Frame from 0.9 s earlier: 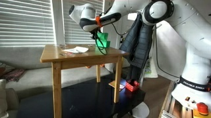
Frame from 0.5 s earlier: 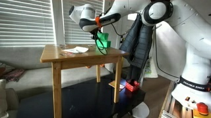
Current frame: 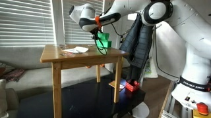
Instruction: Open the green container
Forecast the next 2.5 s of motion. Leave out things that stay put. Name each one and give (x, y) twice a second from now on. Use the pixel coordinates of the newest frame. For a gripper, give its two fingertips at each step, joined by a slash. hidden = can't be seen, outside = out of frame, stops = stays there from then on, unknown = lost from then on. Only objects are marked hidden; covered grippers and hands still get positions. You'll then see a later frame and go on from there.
gripper: (102, 33)/(100, 39) (103, 33)/(100, 39) (103, 33)/(100, 40) (104, 28)/(100, 36) (107, 23)/(104, 30) (108, 23)/(105, 26)

